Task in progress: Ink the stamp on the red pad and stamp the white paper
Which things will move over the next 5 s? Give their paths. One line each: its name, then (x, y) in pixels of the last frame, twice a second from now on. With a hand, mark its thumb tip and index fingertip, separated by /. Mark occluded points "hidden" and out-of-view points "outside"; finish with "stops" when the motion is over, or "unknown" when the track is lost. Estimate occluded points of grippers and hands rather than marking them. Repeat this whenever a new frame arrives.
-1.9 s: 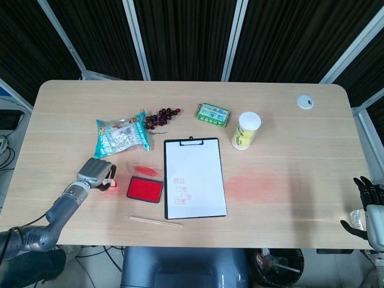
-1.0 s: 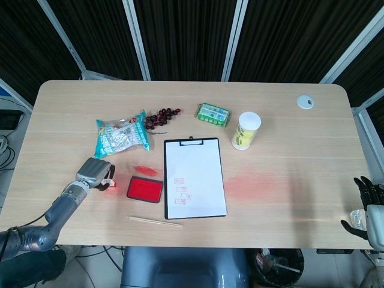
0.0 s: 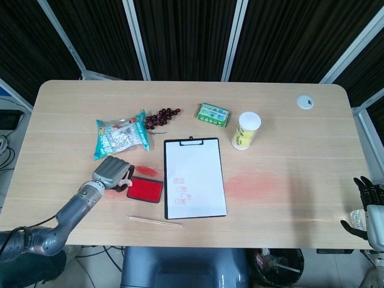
small white and red stamp: (125, 183) (141, 187) (143, 188) (143, 188) (143, 188) (144, 188) (150, 188) (168, 189) (179, 183) (186, 178) (190, 180)
left robot hand: (126, 185)/(129, 179) (141, 189)/(144, 182) (144, 190)/(147, 183) (145, 190)/(147, 183) (145, 190)/(147, 183) (146, 191)/(147, 183) (151, 191)/(153, 184) (169, 192)/(171, 185) (180, 186)/(183, 179) (188, 180)/(189, 173) (192, 183)/(194, 176)

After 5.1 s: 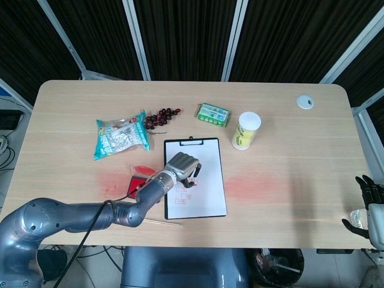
small white and red stamp: (191, 181) (191, 183) (191, 183) (192, 183) (192, 183) (191, 183) (191, 181) (173, 181) (141, 179) (120, 180) (116, 181)
left robot hand: (193, 184)/(195, 176) (194, 185)/(196, 178) (194, 185)/(196, 179) (194, 185)/(196, 178) (195, 185)/(196, 178) (194, 186)/(195, 179) (194, 184)/(195, 176) (175, 184)/(176, 176) (142, 183)/(144, 175) (121, 183)/(123, 176) (117, 184)/(119, 177)

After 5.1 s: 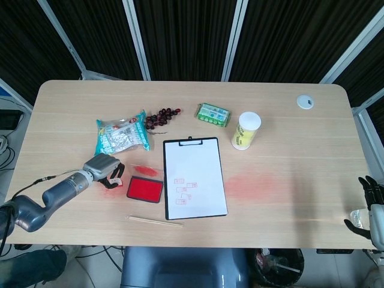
left robot hand: (116, 184)/(119, 177) (116, 185)/(119, 178) (115, 185)/(117, 178) (114, 185)/(116, 179) (113, 186)/(116, 179) (113, 186)/(116, 179) (113, 186)/(116, 179) (113, 185)/(117, 178) (113, 185)/(117, 178) (112, 186)/(118, 177) (110, 181)/(118, 167)

